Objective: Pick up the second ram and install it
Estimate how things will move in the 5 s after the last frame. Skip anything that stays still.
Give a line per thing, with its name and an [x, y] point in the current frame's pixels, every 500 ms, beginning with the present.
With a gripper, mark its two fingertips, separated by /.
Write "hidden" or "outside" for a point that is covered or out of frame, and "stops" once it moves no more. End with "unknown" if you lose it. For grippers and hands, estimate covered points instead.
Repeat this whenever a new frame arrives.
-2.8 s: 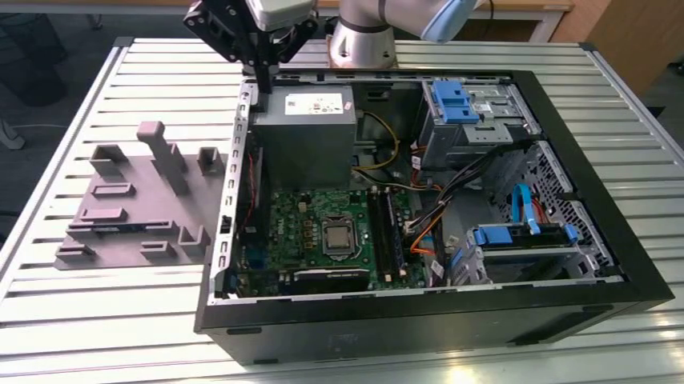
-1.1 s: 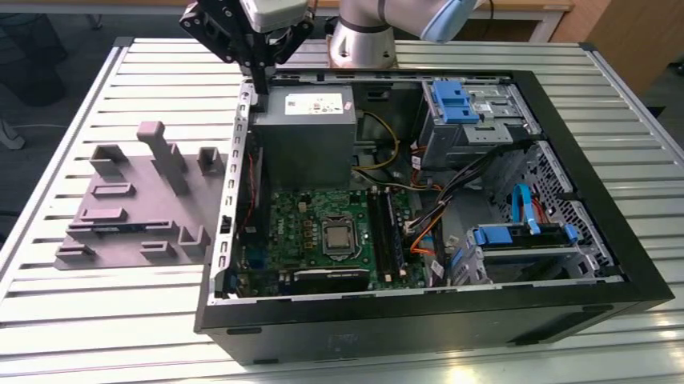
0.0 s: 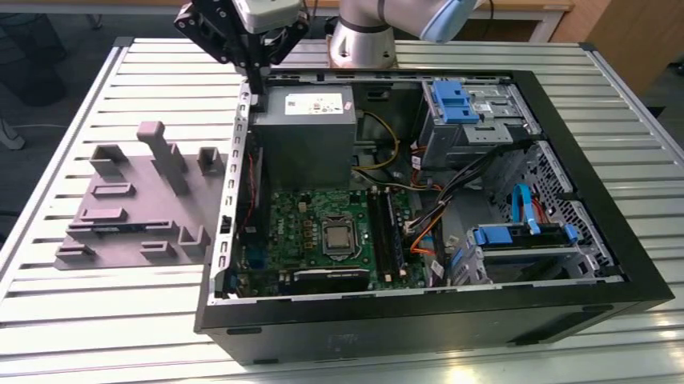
gripper: [259, 92]/[258, 92] [257, 92]/[256, 92] [242, 94]/[242, 94] [240, 95]/[240, 95] [240, 95]/[240, 95] [240, 95]/[239, 95] [236, 95]/[236, 95] stops

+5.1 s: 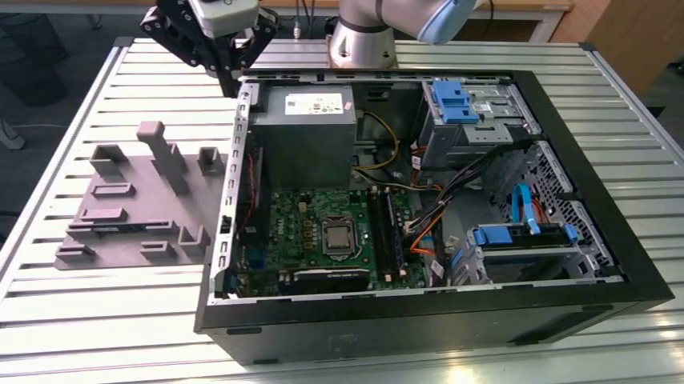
gripper: [232, 95]/[232, 95] [228, 95]/[228, 95] [225, 95]/[224, 95] [224, 95]/[223, 95] [222, 95]/[221, 95] [220, 95]/[220, 95] [219, 95]/[218, 95] [218, 95]/[217, 95] stops

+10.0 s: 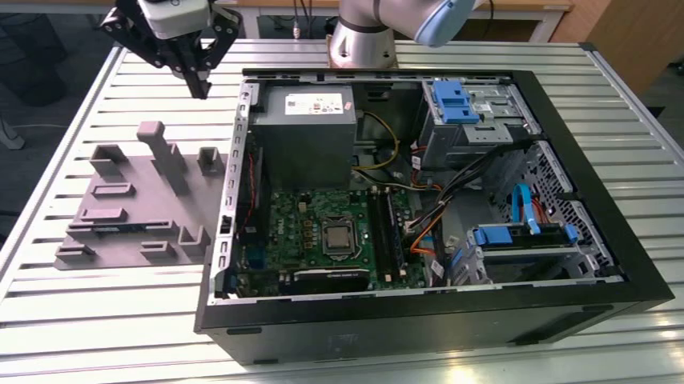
gripper: [201, 96]/[201, 96] [200, 96]/[200, 96] [196, 96]/[196, 96] [192, 98]/[191, 98] [188, 104]/[187, 104] [176, 105]/[176, 105] [167, 107]/[166, 107] [161, 108]/[160, 108] [160, 108]/[160, 108] [160, 108]/[160, 108] [153, 109]/[153, 109]

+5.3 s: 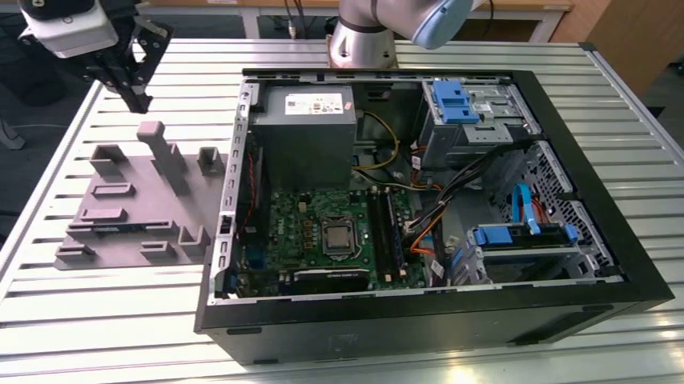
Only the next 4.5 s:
gripper: [142, 110]/[141, 110] [130, 115]/[129, 115] [116, 121]/[115, 121] [98, 122]/[97, 122] [87, 122]/[86, 122] [66, 123]/[66, 123] [47, 124]/[46, 124] stops

